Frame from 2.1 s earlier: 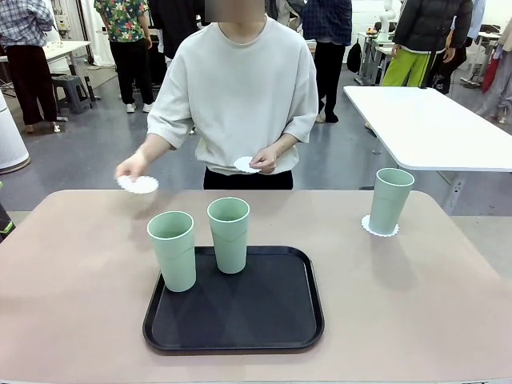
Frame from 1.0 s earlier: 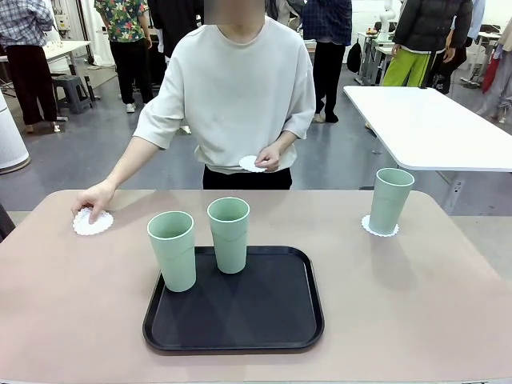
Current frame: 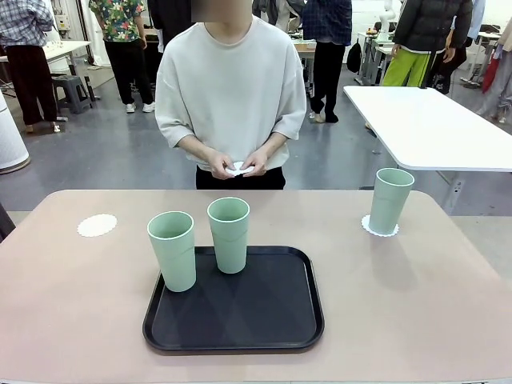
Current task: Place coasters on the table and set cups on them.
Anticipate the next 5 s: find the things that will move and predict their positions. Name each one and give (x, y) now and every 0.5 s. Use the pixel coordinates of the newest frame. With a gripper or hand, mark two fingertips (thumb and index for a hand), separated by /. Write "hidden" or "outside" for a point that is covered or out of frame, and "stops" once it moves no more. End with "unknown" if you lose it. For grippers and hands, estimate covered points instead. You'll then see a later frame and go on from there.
white paper coaster: (239, 168) (234, 168) (234, 167) (243, 163) (251, 159) (251, 157) (250, 158) stops
hand on the left: (234, 169)/(231, 175) (230, 170)/(228, 176) (229, 169)/(228, 175) (234, 165)/(234, 170) (244, 160)/(244, 166) (245, 160)/(245, 164) (244, 161)/(244, 166) stops
hand on the right: (242, 168)/(244, 174) (238, 169)/(239, 175) (243, 168)/(240, 173) (250, 164)/(251, 169) (260, 160)/(261, 165) stops
robot's left gripper: outside outside outside outside (57, 226)/(75, 203) (82, 244)/(112, 221) (94, 239)/(120, 218) (94, 241)/(120, 220) (91, 246)/(119, 220) (103, 251)/(127, 228) (112, 263)/(134, 234)

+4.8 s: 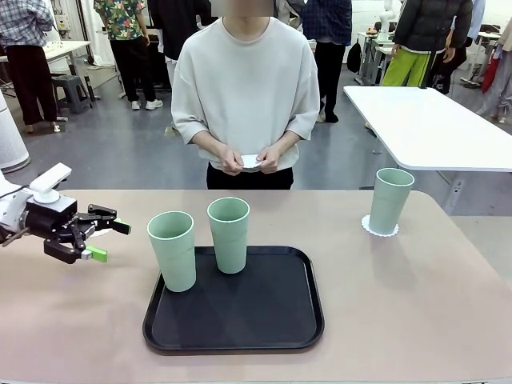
robot's left gripper: (107, 257)/(130, 231) (121, 265)/(142, 236) (139, 255)/(158, 227) (147, 257)/(165, 230) (149, 257)/(169, 230) (153, 260)/(174, 233) (155, 265)/(178, 238) (159, 266)/(183, 239) (166, 270)/(190, 243) (172, 273)/(197, 246) (178, 273)/(199, 251)

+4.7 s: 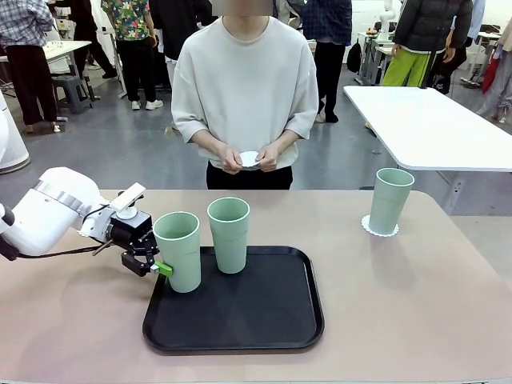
light green cup: (179, 251) (178, 252) (176, 253) (136, 202) (93, 172) (87, 166) (80, 144) (70, 152) (65, 167) (65, 174) (66, 181)
robot's left gripper: (173, 273)/(198, 247) (188, 269)/(195, 262) (174, 278)/(198, 255) (144, 231)/(167, 208) (91, 187)/(112, 168) (90, 188)/(112, 169) (81, 150)/(93, 136) (72, 170)/(87, 157) (70, 180)/(84, 167) (70, 182)/(85, 168) (69, 197)/(85, 181)

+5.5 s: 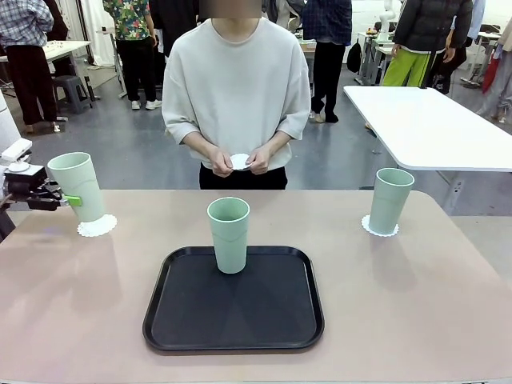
light green cup: (78, 186) (87, 195) (87, 196) (86, 198) (85, 198) (85, 198) (85, 199) (82, 200) stops
robot's left gripper: (83, 202)/(97, 186) (91, 208)/(103, 193) (91, 209)/(103, 194) (89, 211)/(102, 196) (88, 212)/(102, 196) (85, 213)/(101, 197) (84, 214)/(101, 198) (81, 216)/(100, 201) (70, 217)/(90, 202) (69, 219)/(90, 204) (60, 216)/(81, 201)

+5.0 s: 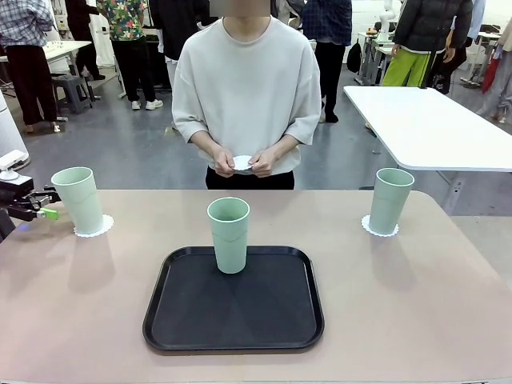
robot's left gripper: (60, 216)/(81, 201) (38, 217)/(59, 200) outside/(26, 190) (12, 212)/(41, 185) (15, 204)/(34, 178) (16, 204)/(35, 178) (21, 200)/(33, 175) outside (13, 225)/outside outside outside

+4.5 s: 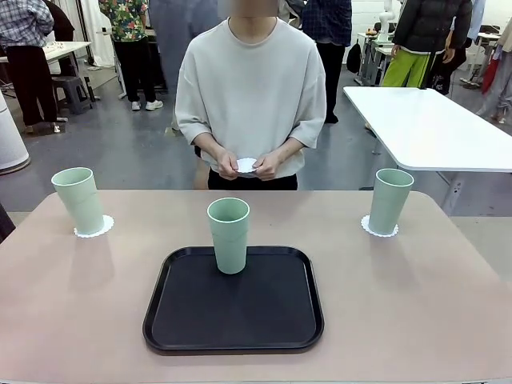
white paper coaster: (246, 166) (246, 163) (246, 161) (246, 159) (250, 185) (250, 217) stops
hand on the left: (237, 169)/(238, 174) (236, 165)/(238, 172) (236, 161)/(239, 169) (235, 157)/(240, 166) (242, 181)/(240, 187) (241, 208)/(233, 213) (243, 193)/(237, 198) (244, 166)/(244, 172) (235, 166)/(238, 174) (237, 167)/(240, 175) (246, 166)/(249, 174)
hand on the right: (254, 166)/(256, 171) (254, 164)/(257, 169) (254, 162)/(257, 167) (254, 160)/(258, 166) (263, 161)/(263, 166) (263, 159)/(260, 163) (255, 157)/(253, 166) (239, 156)/(238, 172) (227, 157)/(225, 172) (229, 158)/(228, 174) (240, 156)/(238, 172)
robot's right gripper: outside outside outside outside outside outside outside outside outside (421, 167)/(409, 154) (397, 180)/(380, 174)

